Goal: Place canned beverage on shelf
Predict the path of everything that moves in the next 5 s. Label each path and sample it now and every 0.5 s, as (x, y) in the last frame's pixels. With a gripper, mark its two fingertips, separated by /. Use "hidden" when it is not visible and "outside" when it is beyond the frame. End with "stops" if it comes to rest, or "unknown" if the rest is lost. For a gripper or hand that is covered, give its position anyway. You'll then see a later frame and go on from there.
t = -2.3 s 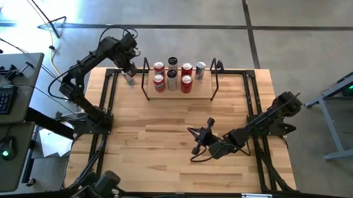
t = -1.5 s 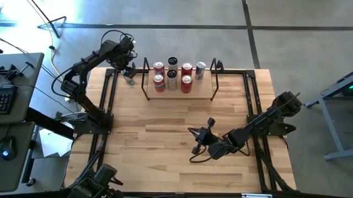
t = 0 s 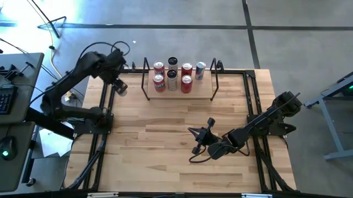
silver and blue beverage can: (121, 90) (134, 111) (155, 122) (167, 120) (169, 120) (169, 119) stops
robot's left gripper: (112, 81)/(118, 86) (124, 104)/(128, 110) (149, 113)/(153, 120) (163, 109)/(166, 116) (164, 110)/(167, 118) (164, 111)/(167, 119) (164, 111)/(167, 120) (164, 108)/(167, 119) (164, 97)/(167, 109) (159, 106)/(160, 118) (154, 111)/(154, 122)
robot's right gripper: (188, 128)/(188, 128) (188, 130)/(188, 130) (188, 130)/(188, 130) (188, 129)/(188, 129) (188, 129)/(188, 129) (188, 129)/(188, 129) (188, 129)/(188, 129) (188, 129)/(188, 129) (187, 128)/(187, 128) (185, 124)/(185, 124) (178, 136)/(178, 136)

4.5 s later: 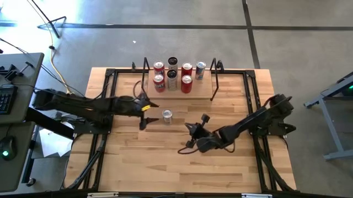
silver and blue beverage can: (167, 117) (167, 117) (167, 117) (167, 117) (168, 117) (167, 120) (182, 111) (198, 90) (201, 77) stops
robot's right gripper: (185, 124)/(185, 124) (178, 136)/(178, 136) (174, 132)/(175, 129) (165, 124)/(172, 114) (163, 117)/(171, 108) (162, 115)/(168, 109) (173, 117)/(176, 107) (200, 88)/(200, 79) (200, 78)/(200, 70) (195, 74)/(195, 67) (196, 77)/(196, 70)

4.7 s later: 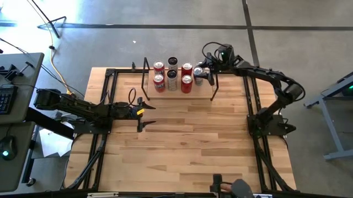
robot's right gripper: (195, 75)/(195, 68) (196, 77)/(196, 70) (196, 79)/(196, 72) (195, 80)/(196, 71) (194, 77)/(197, 68) (201, 75)/(208, 68) (201, 75)/(207, 68) (200, 75)/(207, 69) (200, 77)/(207, 71) stops

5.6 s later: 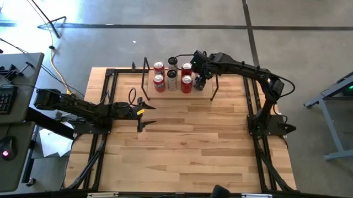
robot's left gripper: (156, 109)/(156, 121) (156, 109)/(156, 121) (156, 109)/(156, 121) (156, 109)/(156, 121) (156, 109)/(156, 121) (156, 109)/(156, 121) (156, 109)/(156, 121) (156, 109)/(157, 121) (156, 112)/(156, 115) (156, 114)/(156, 114) (155, 111)/(155, 111)
robot's right gripper: (199, 81)/(203, 74) (200, 83)/(201, 74) (200, 83)/(201, 74) (198, 80)/(200, 71) (200, 79)/(201, 75) (197, 85)/(197, 85) (199, 84)/(199, 84) (201, 84)/(201, 84) (203, 92)/(203, 92) (207, 101)/(207, 101) (213, 103)/(213, 103)

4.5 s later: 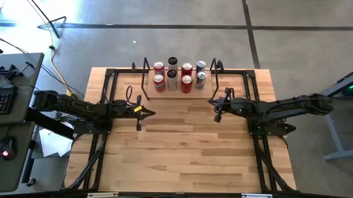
robot's left gripper: (156, 114)/(156, 114) (155, 111)/(155, 111) (148, 108)/(148, 108) (145, 107)/(145, 107) (139, 104)/(139, 104) stops
robot's right gripper: (207, 101)/(207, 101) (213, 103)/(213, 103) (216, 104)/(216, 104) (220, 104)/(220, 104) (223, 102)/(223, 102) (224, 100)/(224, 100) (226, 97)/(226, 97) stops

